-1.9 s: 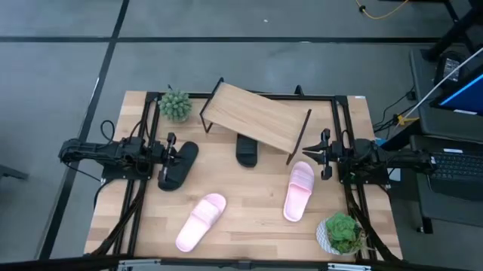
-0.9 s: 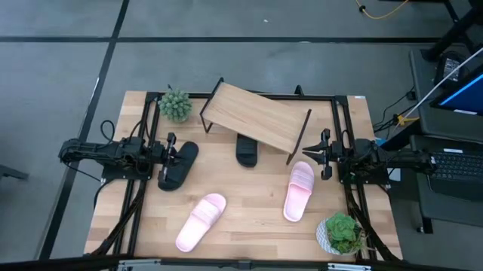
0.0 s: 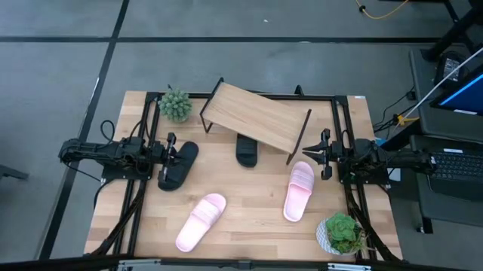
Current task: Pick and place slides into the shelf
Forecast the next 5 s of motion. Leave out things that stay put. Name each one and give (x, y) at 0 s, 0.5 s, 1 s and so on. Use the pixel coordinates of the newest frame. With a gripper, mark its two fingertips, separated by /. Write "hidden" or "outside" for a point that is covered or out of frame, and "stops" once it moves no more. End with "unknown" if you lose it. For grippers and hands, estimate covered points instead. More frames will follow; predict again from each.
robot's left gripper: (191, 161)/(191, 161) (191, 161)/(191, 161) (191, 161)/(191, 161) (191, 161)/(191, 161) (191, 161)/(191, 161) (191, 161)/(191, 161) (191, 160)/(191, 160) (191, 155)/(191, 155) (196, 149)/(196, 149) (207, 156)/(207, 156) (207, 156)/(207, 156)

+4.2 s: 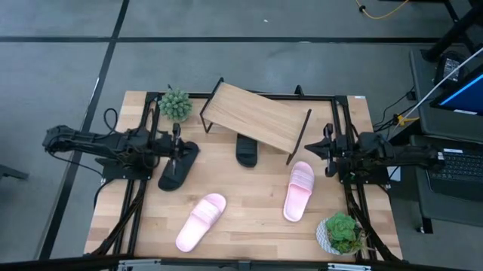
robot's right gripper: (304, 147)/(304, 147) (297, 154)/(297, 154) (297, 157)/(297, 156) (297, 157)/(297, 157) (297, 157)/(297, 157) (302, 154)/(302, 154) (304, 169)/(304, 169) (305, 181)/(305, 181) (304, 193)/(304, 193) (304, 189)/(304, 187) (300, 191)/(304, 182)

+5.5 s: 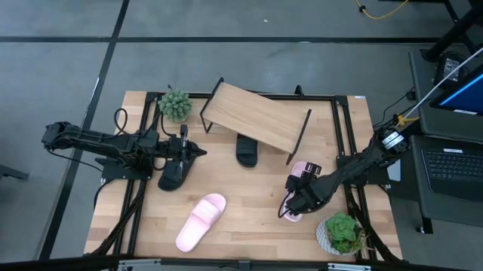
pink slide sandal: (299, 191) (299, 190) (296, 198) (287, 182) (279, 166) (276, 145) (281, 127) (285, 119) (288, 122) stops
robot's right gripper: (299, 187)/(303, 179) (302, 183)/(303, 180) (299, 188)/(299, 188) (282, 190)/(282, 190) (277, 162)/(277, 162) (283, 131)/(284, 130) (290, 109)/(290, 108) (291, 109)/(292, 109) (295, 114)/(295, 113) stops

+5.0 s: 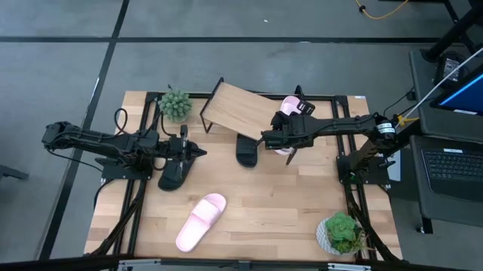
robot's left gripper: (208, 153)/(208, 153) (208, 153)/(208, 153) (208, 153)/(208, 153) (208, 153)/(208, 153) (208, 153)/(208, 153) (208, 153)/(208, 153) (207, 158)/(207, 158) (204, 174)/(204, 174) (203, 200)/(203, 200) (204, 220)/(204, 220) (205, 222)/(205, 222)
robot's right gripper: (293, 115)/(294, 115) (294, 116)/(294, 116) (294, 116)/(294, 115) (293, 118)/(295, 116) (291, 123)/(295, 115) (283, 119)/(286, 114) (276, 146)/(276, 146) (253, 193)/(253, 193) (251, 200)/(251, 199) (250, 209)/(250, 209) (252, 214)/(252, 213)

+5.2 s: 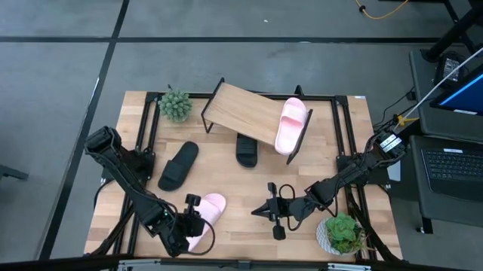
pink slide sandal: (201, 222) (201, 222) (201, 221) (202, 221) (202, 221) (204, 218) (216, 198) (235, 160) (248, 133) (254, 118) (263, 118)
robot's left gripper: (205, 221)/(204, 225) (205, 218)/(202, 225) (205, 212)/(202, 219) (205, 210)/(203, 216) (204, 212)/(204, 213) (207, 212)/(207, 212) (218, 186)/(218, 186) (240, 153)/(240, 153) (251, 117)/(251, 117) (256, 105)/(256, 105) (264, 106)/(264, 106)
robot's right gripper: (252, 214)/(252, 213) (253, 213)/(253, 213) (253, 213)/(253, 213) (253, 213)/(253, 213) (253, 213)/(253, 213) (254, 212)/(254, 212) (267, 213)/(267, 213) (279, 216)/(279, 215) stops

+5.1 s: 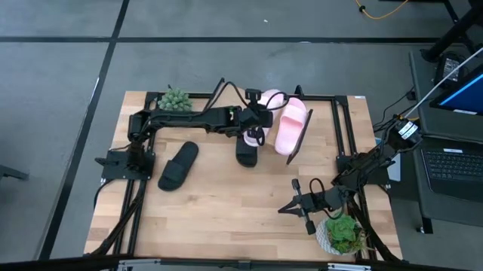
pink slide sandal: (264, 117) (265, 117) (266, 115) (266, 110) (266, 105) (267, 110) (267, 115) (269, 117) (271, 119) stops
robot's left gripper: (264, 106)/(264, 106) (266, 106)/(266, 106) (266, 102)/(266, 102) (266, 102)/(266, 102) (265, 93)/(265, 93) (266, 100)/(266, 100) (269, 104)/(269, 104) (273, 107)/(273, 107) (273, 106)/(274, 108) (277, 107)/(277, 111) (277, 106)/(277, 112)

